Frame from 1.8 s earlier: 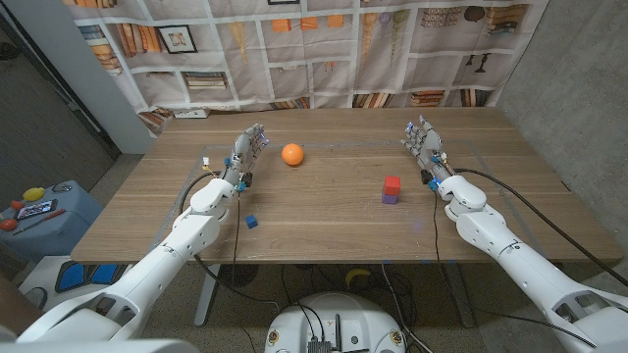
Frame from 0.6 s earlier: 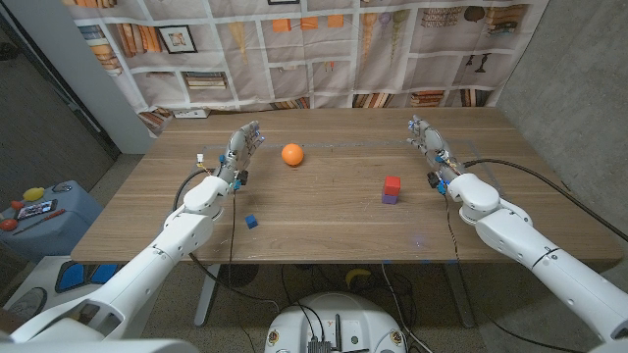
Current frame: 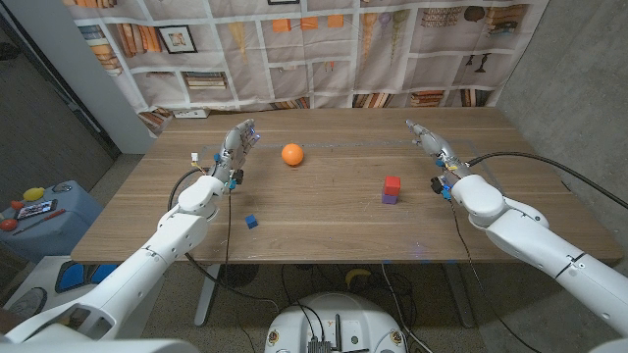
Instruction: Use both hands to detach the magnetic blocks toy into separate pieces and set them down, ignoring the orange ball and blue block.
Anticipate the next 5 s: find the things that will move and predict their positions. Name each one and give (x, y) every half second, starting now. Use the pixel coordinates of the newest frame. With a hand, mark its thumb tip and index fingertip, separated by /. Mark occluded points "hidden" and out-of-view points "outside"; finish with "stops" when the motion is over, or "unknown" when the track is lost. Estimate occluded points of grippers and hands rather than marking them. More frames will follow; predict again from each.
left robot hand: (250, 126)/(252, 120) (247, 128)/(249, 121) (244, 129)/(245, 122) (241, 129)/(242, 124) (239, 129)/(240, 124) (239, 129)/(239, 124) (241, 131)/(241, 125) stops
right robot hand: (414, 142)/(406, 121) (405, 147)/(405, 128) (396, 153)/(403, 135) (388, 158)/(400, 142) (391, 168)/(399, 149) (389, 178)/(398, 156) (389, 184)/(397, 159) (390, 190)/(395, 163) (393, 194)/(395, 166) (395, 196)/(394, 169) (395, 196)/(393, 171)

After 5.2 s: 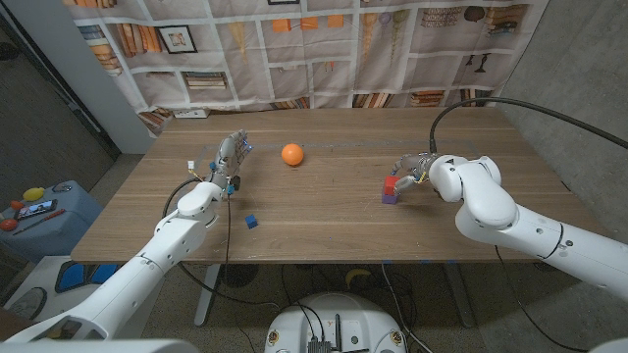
red magnetic cube: (391, 185) (391, 185) (391, 185) (391, 185) (392, 185) (392, 182) (392, 177) (390, 171) (387, 165) (383, 159) (378, 153)
purple magnetic cube: (390, 195) (390, 195) (390, 195) (390, 195) (390, 195) (390, 192) (390, 187) (386, 181) (381, 174) (375, 167) (368, 161)
left robot hand: (244, 135)/(242, 129) (245, 137)/(244, 131) (246, 138)/(246, 133) (246, 140)/(246, 135) (245, 140)/(245, 135) (246, 139)/(246, 134) (247, 138)/(248, 133) (248, 136)/(250, 131) (250, 133)/(253, 129) (254, 132)/(256, 127) (258, 130)/(262, 125)
right robot hand: (395, 195)/(392, 173) (394, 194)/(392, 173) (393, 192)/(393, 174) (392, 191)/(394, 175) (393, 190)/(394, 174) (394, 188)/(395, 171) (394, 183)/(395, 167) (391, 178)/(394, 161) (386, 172)/(392, 155) (382, 166)/(389, 149) (377, 159)/(385, 143)

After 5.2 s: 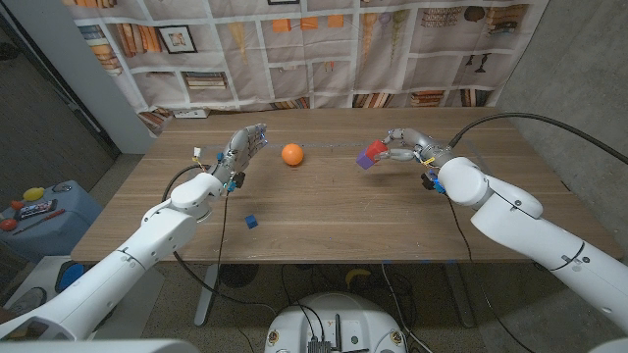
red magnetic cube: (377, 151) (373, 143) (370, 138) (367, 133) (364, 127) (362, 126) (360, 125) (358, 123) stops
purple magnetic cube: (366, 159) (361, 150) (357, 143) (353, 137) (349, 130) (347, 129) (345, 127) (343, 125) stops
left robot hand: (260, 129)/(264, 125) (270, 126)/(274, 122) (279, 127)/(283, 122) (288, 128)/(293, 122) (296, 128)/(302, 123) (304, 128)/(311, 123) (312, 128)/(319, 123) (319, 128)/(327, 123) (323, 127)/(331, 123) (327, 126)/(333, 122) (331, 126)/(335, 122)
right robot hand: (375, 157)/(384, 141) (372, 148)/(380, 135) (369, 143)/(377, 131) (366, 138)/(375, 127) (363, 133)/(372, 124) (361, 132)/(370, 122) (359, 130)/(368, 121) (357, 128)/(367, 119) stops

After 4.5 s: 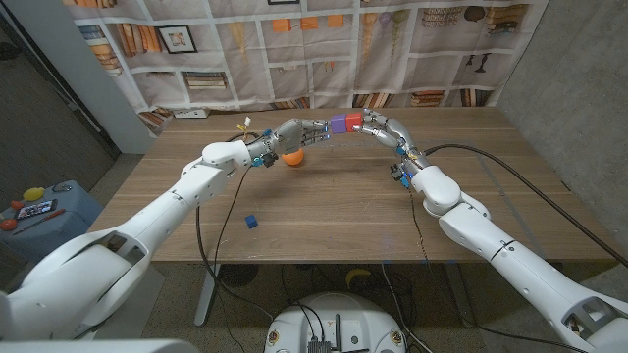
left robot hand: (327, 126)/(333, 122) (331, 126)/(335, 122) (334, 126)/(336, 122) (337, 126)/(338, 122) (339, 126)/(338, 122) (340, 127)/(338, 122) (341, 127)/(338, 122) (341, 127)/(338, 123) (340, 127)/(337, 123) (339, 127)/(336, 123) (335, 128)/(331, 122)

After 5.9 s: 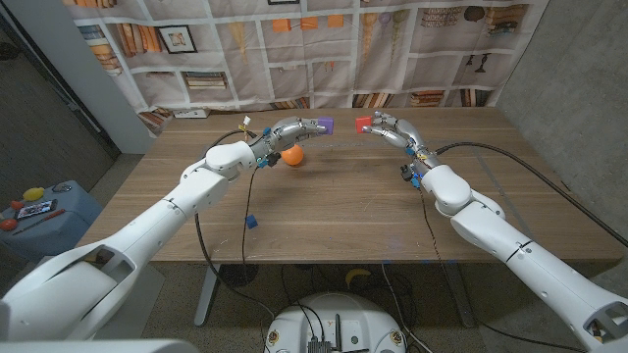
red magnetic cube: (363, 125) (366, 127) (369, 132) (370, 138) (371, 144) (372, 151) (373, 158) (374, 165) (373, 170) (371, 174) (371, 176)
purple magnetic cube: (326, 126) (321, 127) (318, 129) (316, 136) (313, 144) (312, 151) (310, 157) (310, 163) (311, 167) (311, 170) (313, 172)
left robot hand: (326, 128)/(322, 121) (322, 130)/(318, 121) (319, 134)/(315, 121) (316, 141)/(313, 126) (314, 151)/(311, 134) (313, 159)/(310, 140) (311, 165)/(309, 145) (311, 171)/(309, 150) (311, 175)/(310, 154) (311, 178)/(310, 157) (313, 180)/(312, 159)
right robot hand: (362, 128)/(372, 121) (365, 131)/(375, 122) (366, 136)/(377, 126) (367, 143)/(378, 131) (368, 149)/(380, 135) (370, 156)/(380, 141) (371, 164)/(381, 147) (372, 172)/(380, 154) (371, 176)/(378, 158) (370, 179)/(377, 162) (370, 181)/(377, 164)

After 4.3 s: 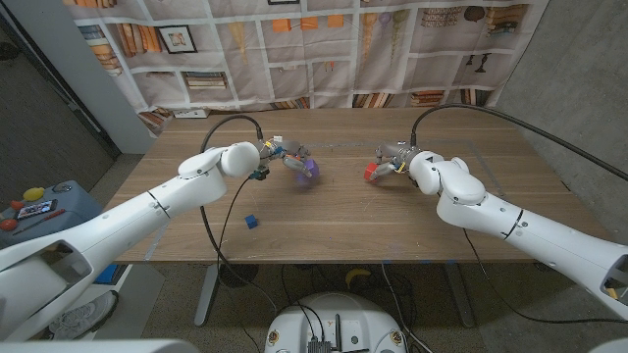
left robot hand: (310, 176)/(309, 156) (312, 179)/(311, 158) (313, 181)/(312, 159) (315, 183)/(314, 161) (316, 184)/(315, 163) (315, 185)/(315, 164) (315, 186)/(315, 165) (316, 189)/(316, 166) (317, 193)/(316, 165) (317, 191)/(315, 164) (318, 182)/(318, 163)

